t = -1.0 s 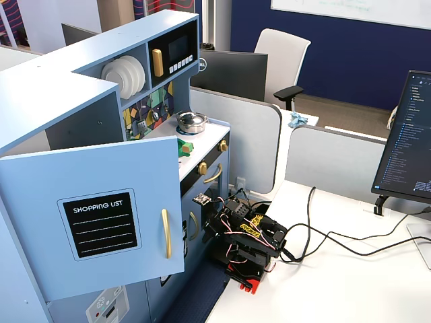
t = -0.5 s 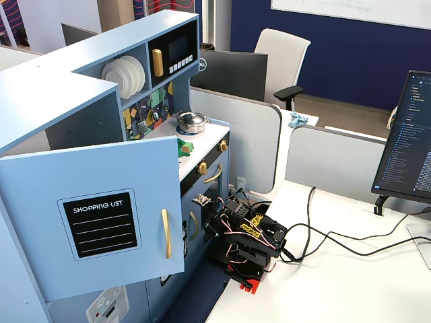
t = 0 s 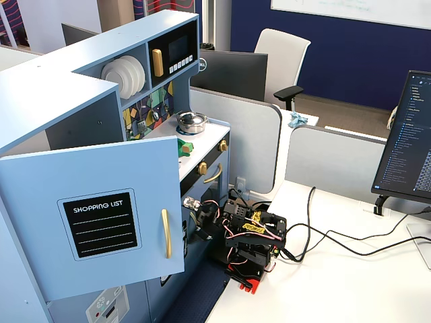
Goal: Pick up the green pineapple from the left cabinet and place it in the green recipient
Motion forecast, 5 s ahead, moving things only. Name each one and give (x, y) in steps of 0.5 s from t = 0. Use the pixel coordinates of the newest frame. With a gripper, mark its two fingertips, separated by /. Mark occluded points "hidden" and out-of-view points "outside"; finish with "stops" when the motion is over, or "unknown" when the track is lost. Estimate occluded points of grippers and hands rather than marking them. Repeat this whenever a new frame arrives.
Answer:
black robot gripper: (187, 240)/(189, 242) (160, 218)/(162, 223) (151, 207)/(153, 224) (145, 214)/(148, 232) (136, 219)/(140, 236) (128, 221)/(131, 237) (123, 224)/(125, 237) (120, 223)/(123, 234) (118, 221)/(120, 231) (131, 208)/(133, 217) (156, 186)/(157, 195)

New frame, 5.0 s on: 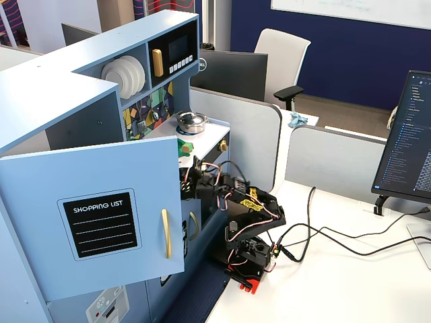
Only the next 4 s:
black robot gripper: (156, 186)/(157, 195) (153, 158)/(152, 166) (147, 137)/(146, 145) (140, 136)/(140, 145) (138, 136)/(139, 149) (158, 150)/(161, 165) (182, 198)/(185, 207) (195, 236)/(197, 238) (203, 242)/(205, 243)

